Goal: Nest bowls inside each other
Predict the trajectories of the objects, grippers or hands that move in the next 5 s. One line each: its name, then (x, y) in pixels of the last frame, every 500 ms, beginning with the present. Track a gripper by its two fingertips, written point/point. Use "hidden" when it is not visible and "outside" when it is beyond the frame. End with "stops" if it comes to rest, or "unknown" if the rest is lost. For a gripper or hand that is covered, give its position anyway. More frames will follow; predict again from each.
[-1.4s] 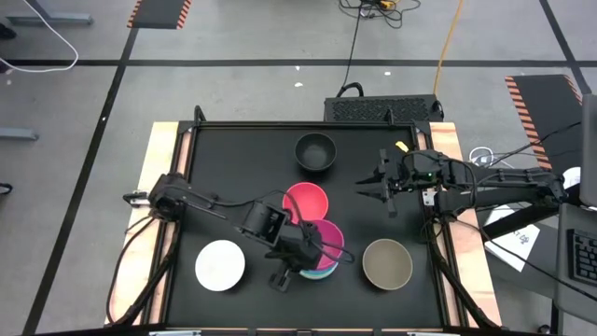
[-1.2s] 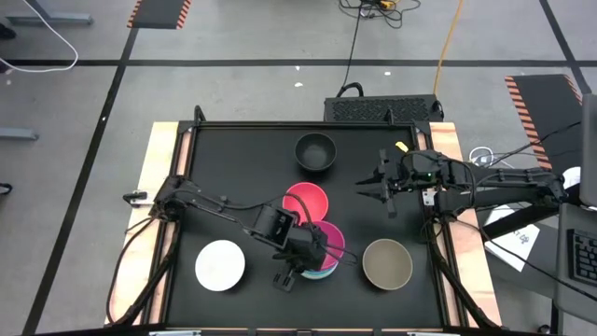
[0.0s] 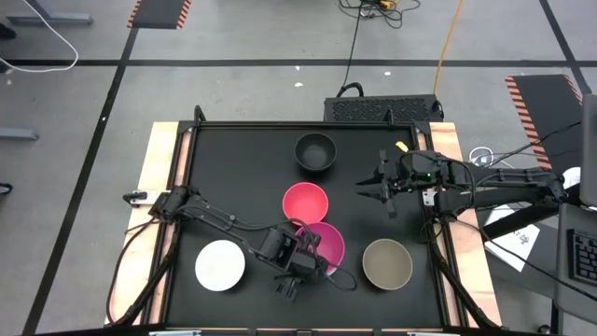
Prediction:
left gripper: (301, 259)/(297, 262) (298, 252)/(291, 261) (294, 245)/(286, 260) (291, 249)/(280, 268) (292, 297)/(272, 312) (282, 199)/(279, 219) (252, 193)/(250, 211) (243, 199)/(238, 216) (241, 200)/(237, 216) (238, 197)/(235, 213) (237, 195)/(234, 211)
right gripper: (354, 184)/(355, 193) (354, 184)/(356, 194) (354, 185)/(356, 194) (355, 185)/(356, 194) (356, 185)/(357, 194) (356, 194)/(358, 203) (357, 190)/(358, 198) (364, 174)/(364, 184) (376, 170)/(375, 179) (379, 191)/(381, 200) (385, 211)/(389, 219)

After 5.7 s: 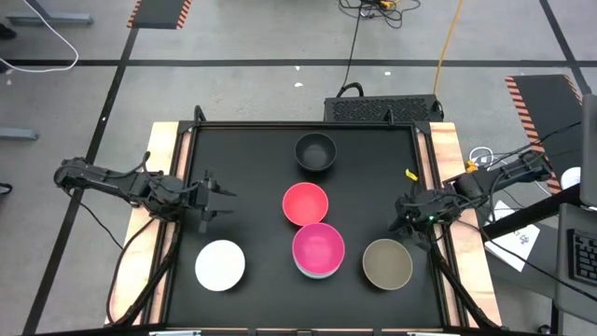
tan bowl: (387, 264) (387, 264) (387, 263) (387, 263) (387, 263) (387, 264) (387, 267) (393, 265) (393, 257) (379, 232) (367, 216)
right gripper: (389, 230)/(397, 234) (391, 236)/(396, 245) (391, 237)/(393, 248) (389, 238)/(390, 248) (390, 239)/(390, 246) (390, 240)/(391, 245) (390, 243)/(391, 248) (391, 241)/(392, 247) (390, 232)/(391, 237) (378, 205)/(378, 211) (366, 188)/(365, 194)

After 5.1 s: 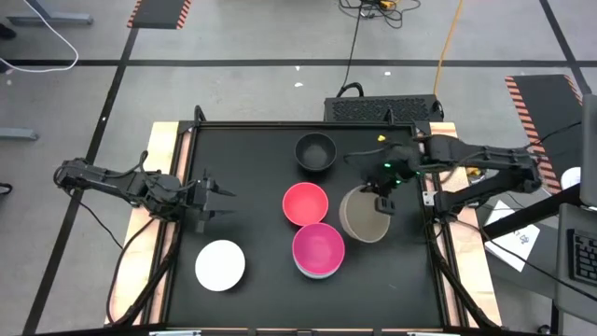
tan bowl: (365, 214) (356, 222) (346, 230) (334, 237) (322, 242) (318, 241) (319, 244) stops
right gripper: (364, 186)/(363, 191) (352, 193)/(352, 199) (341, 201)/(340, 206) (328, 209)/(328, 215) (315, 214)/(315, 220) (312, 215)/(313, 221) (312, 219)/(313, 224) (311, 221)/(312, 226) (312, 222)/(313, 228) (312, 222)/(313, 230) (312, 212)/(313, 225)

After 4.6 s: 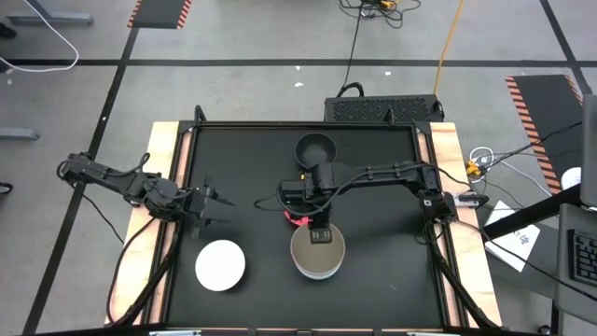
left gripper: (236, 205)/(231, 221) (236, 205)/(231, 221) (236, 205)/(231, 221) (236, 205)/(231, 221) (236, 203)/(231, 220) (235, 199)/(231, 215) (228, 174)/(231, 190) (226, 166)/(230, 181) (224, 185)/(226, 198) (215, 210)/(210, 218) (212, 228)/(202, 235)
right gripper: (312, 220)/(313, 231) (312, 210)/(312, 223) (313, 189)/(316, 202) (328, 176)/(329, 188) (340, 170)/(339, 183) (363, 152)/(360, 163) (367, 162)/(366, 173) (364, 173)/(365, 185) stops

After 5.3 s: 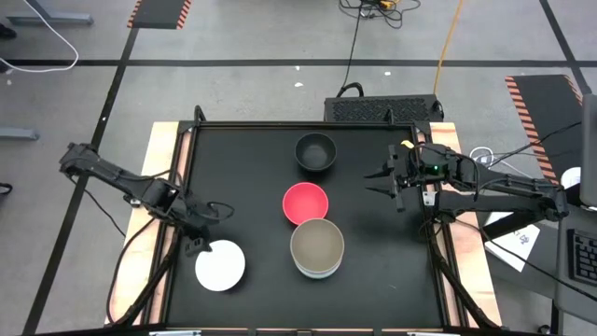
white bowl: (220, 265) (220, 265) (220, 265) (220, 265) (218, 267) (220, 269) (240, 253) (264, 227) (277, 220) (285, 223) (294, 230)
left gripper: (214, 237)/(203, 245) (214, 238)/(208, 248) (215, 239)/(213, 250) (215, 240)/(217, 250) (218, 242)/(220, 249) (223, 245)/(226, 249) (242, 225)/(246, 229) (265, 198)/(268, 203) (279, 191)/(281, 196) (288, 194)/(289, 199) (298, 201)/(299, 207)

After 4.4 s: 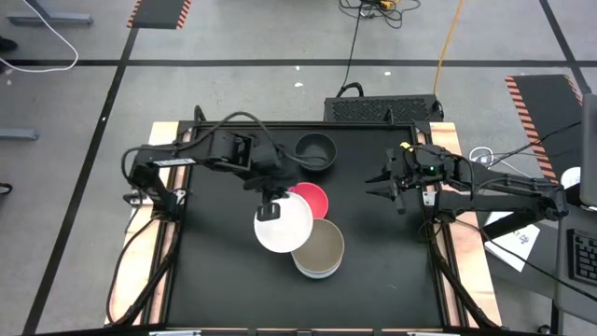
white bowl: (284, 222) (292, 229) (301, 235) (309, 240) (311, 242) stops
left gripper: (286, 192)/(287, 198) (296, 200)/(297, 205) (306, 207)/(307, 213) (314, 213)/(314, 219) (316, 217)/(316, 222) (314, 220)/(314, 226) (316, 222)/(315, 228) (317, 221)/(315, 232) (318, 211)/(310, 218) (319, 201)/(304, 203) (305, 171)/(289, 172)

